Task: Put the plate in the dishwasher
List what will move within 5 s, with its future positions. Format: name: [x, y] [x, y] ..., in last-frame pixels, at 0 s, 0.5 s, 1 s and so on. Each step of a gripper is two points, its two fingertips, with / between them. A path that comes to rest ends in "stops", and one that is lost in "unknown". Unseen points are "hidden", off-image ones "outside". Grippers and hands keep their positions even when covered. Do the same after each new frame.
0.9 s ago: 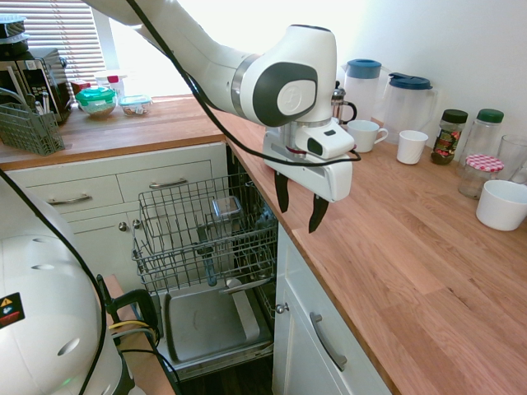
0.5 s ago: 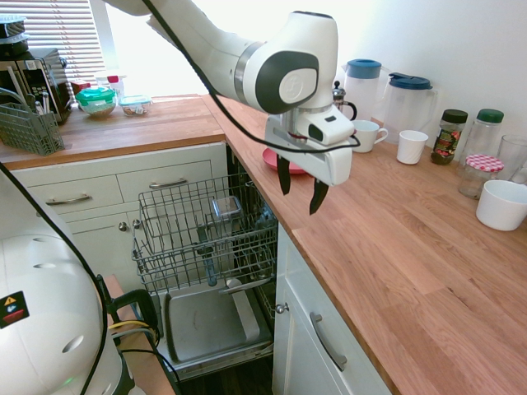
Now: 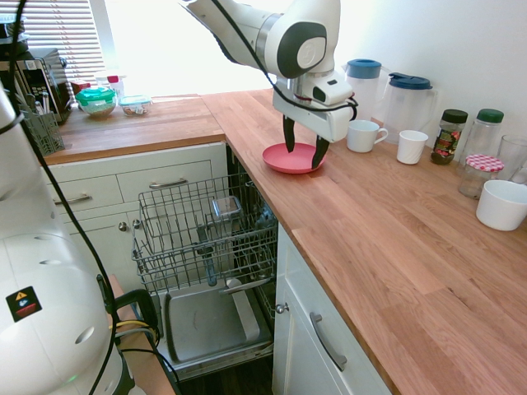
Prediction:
red plate: [294, 158] [294, 158] [294, 158] [294, 158] [294, 158] [294, 158] [292, 157] [293, 156] [293, 142] [274, 129] [245, 127]
gripper: [316, 164]/[294, 149] [323, 161]/[305, 144] [329, 171]/[311, 154] [326, 173]/[309, 156] [324, 173]/[307, 157] [320, 172]/[309, 161] [317, 172]/[311, 166] [316, 168]/[316, 167] [320, 145]/[320, 145] [297, 112]/[297, 112] [254, 105]/[254, 105]

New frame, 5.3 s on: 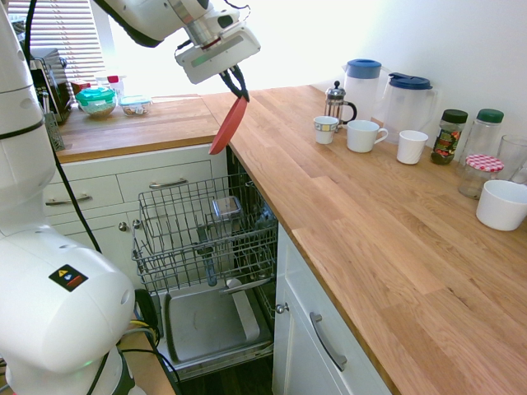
red plate: [229, 125] [203, 146] [196, 158] [192, 171] [189, 183] [187, 194] [189, 201] [184, 206] [180, 212] [184, 212] [185, 210]
gripper: [250, 100]/[250, 100] [211, 115]/[211, 115] [197, 131]/[197, 131] [184, 137]/[184, 137] [179, 156]/[179, 156] [186, 165]/[186, 165] [189, 173]/[189, 173] [189, 175]/[189, 175] [187, 184]/[187, 184] [188, 184]/[188, 184] [190, 176]/[187, 182]

